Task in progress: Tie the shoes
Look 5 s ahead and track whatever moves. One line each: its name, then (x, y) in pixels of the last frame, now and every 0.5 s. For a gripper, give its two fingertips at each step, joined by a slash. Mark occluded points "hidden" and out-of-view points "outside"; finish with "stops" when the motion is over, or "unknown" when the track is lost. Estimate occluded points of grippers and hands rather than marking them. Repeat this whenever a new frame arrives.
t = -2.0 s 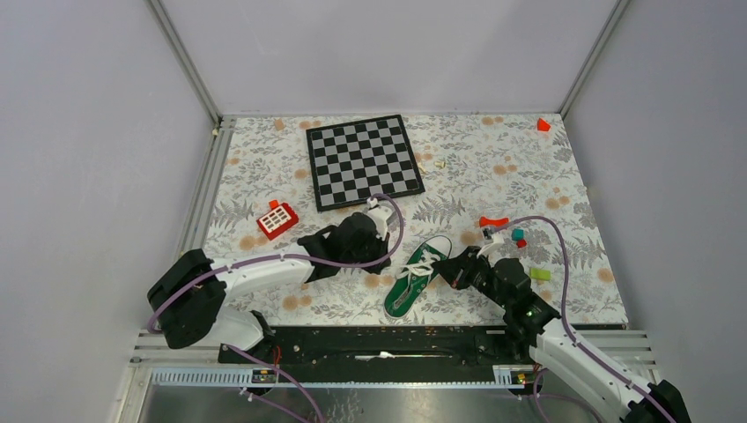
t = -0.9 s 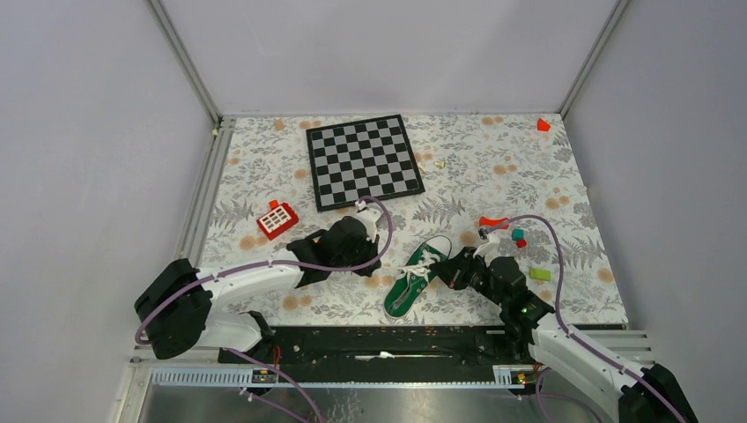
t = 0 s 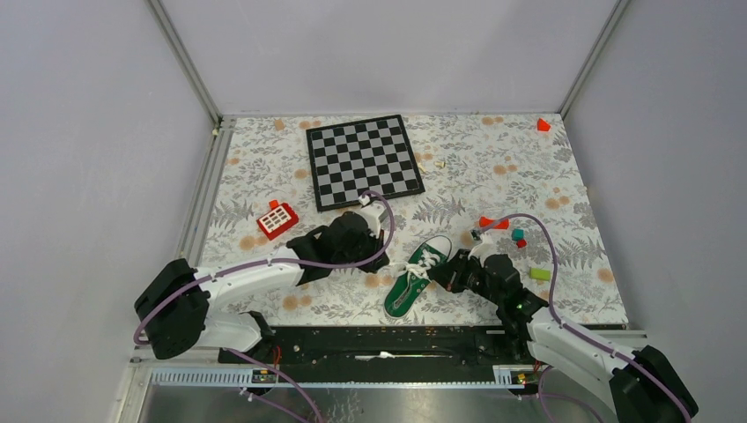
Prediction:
robot's left gripper: (388, 261)/(389, 261) (401, 263)/(401, 263) (402, 263)/(402, 263) (403, 261)/(403, 261) stops
robot's right gripper: (427, 271)/(427, 271) (429, 268)/(429, 268) (428, 268)/(428, 268) (427, 266)/(434, 265) (438, 274)/(440, 273) (432, 288)/(441, 285) (427, 284)/(437, 279) (424, 279)/(431, 276) (425, 276)/(425, 276) (426, 278)/(426, 278) (427, 283)/(427, 283)

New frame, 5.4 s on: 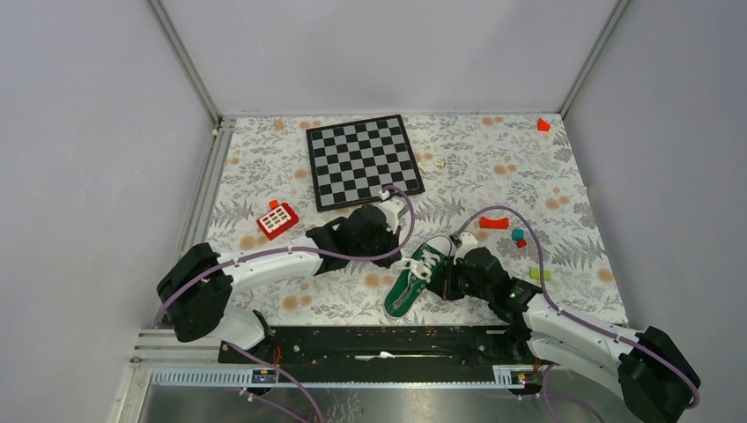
robot's left gripper: (400, 256)/(401, 256) (400, 255)/(400, 256) (400, 255)/(400, 256) (400, 256)/(401, 256) (401, 256)/(401, 256) (400, 256)/(401, 256) (400, 256)/(400, 256) (395, 257)/(395, 257) (388, 261)/(389, 262) (384, 267)/(385, 267) (383, 269)/(383, 269)
robot's right gripper: (428, 285)/(428, 285) (429, 289)/(429, 289) (428, 292)/(434, 291) (425, 280)/(435, 276) (422, 276)/(431, 272) (420, 268)/(423, 267) (419, 263)/(419, 263) (424, 264)/(424, 264) (431, 262)/(431, 262) stops

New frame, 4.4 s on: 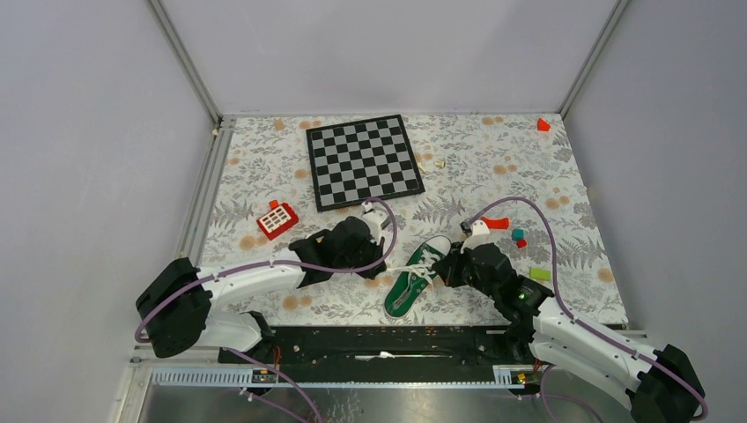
robot's right gripper: (433, 264)/(433, 264) (435, 264)/(435, 264) (439, 263)/(439, 263) (440, 263)/(440, 263) (436, 266)/(436, 266) (427, 257)/(427, 257) (414, 246)/(431, 241) (434, 269)/(440, 267) (423, 282)/(435, 276) (427, 278)/(427, 278) (428, 286)/(428, 286)

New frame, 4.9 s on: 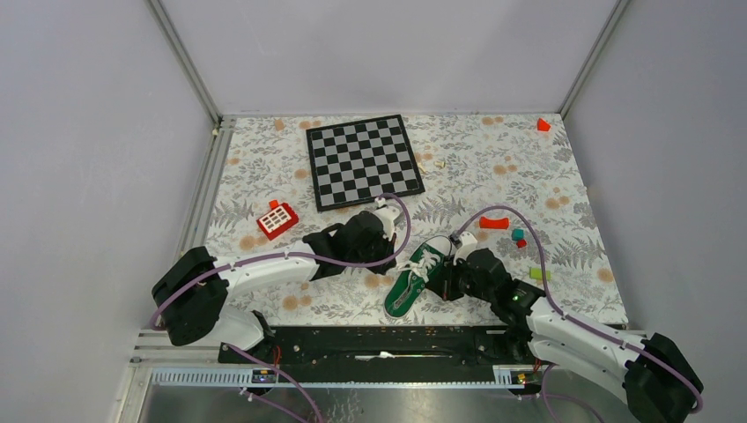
robot's left gripper: (395, 263)/(395, 263) (395, 263)/(395, 263) (396, 263)/(396, 263) (396, 263)/(396, 263) (396, 263)/(396, 263) (396, 263)/(396, 263) (396, 263)/(396, 263) (392, 260)/(392, 261) (385, 268)/(385, 269) (380, 272)/(380, 273) (388, 246)/(406, 254)
robot's right gripper: (427, 284)/(427, 284) (431, 291)/(431, 291) (432, 293)/(432, 293) (429, 277)/(440, 274) (425, 269)/(438, 273) (424, 268)/(432, 272) (425, 268)/(427, 269) (431, 266)/(431, 266) (439, 271)/(439, 271) (446, 274)/(446, 274) (445, 275)/(445, 275)

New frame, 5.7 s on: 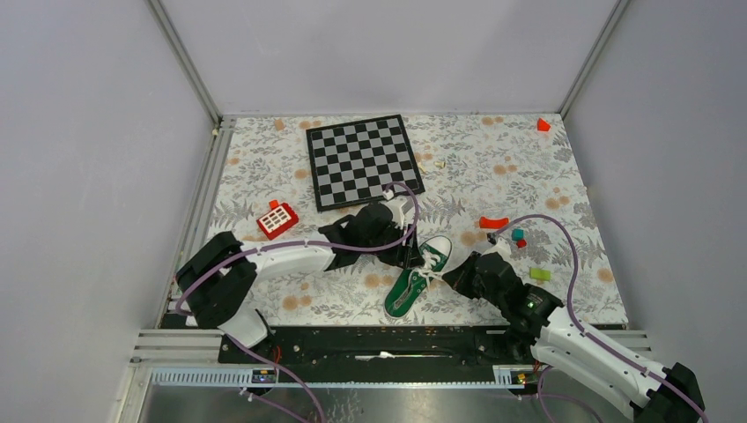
robot's left gripper: (409, 258)/(423, 262) (415, 260)/(419, 262) (415, 250)/(415, 251) (404, 245)/(418, 249) (388, 251)/(403, 262) (403, 239)/(421, 242) (408, 255)/(417, 252) stops

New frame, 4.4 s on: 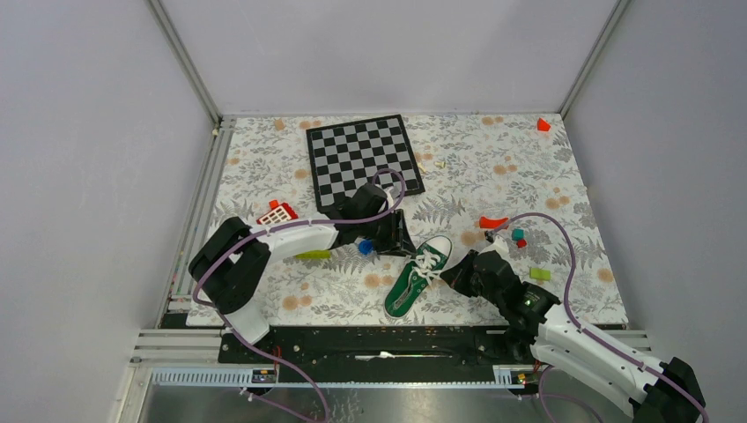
robot's left gripper: (407, 254)/(416, 253) (412, 255)/(420, 253) (417, 257)/(419, 257) (417, 257)/(417, 257) (410, 249)/(410, 249) (398, 254)/(398, 254) (389, 257)/(390, 257) (389, 262)/(389, 262) (389, 264)/(389, 264) (396, 254)/(396, 254) (394, 251)/(394, 251)
robot's right gripper: (442, 274)/(442, 274) (441, 275)/(441, 275) (441, 275)/(441, 275) (441, 274)/(441, 274) (442, 269)/(442, 269) (445, 266)/(445, 266) (448, 266)/(448, 266) (450, 270)/(450, 270) (450, 271)/(450, 271) (425, 255)/(442, 256) (443, 268)/(459, 268)

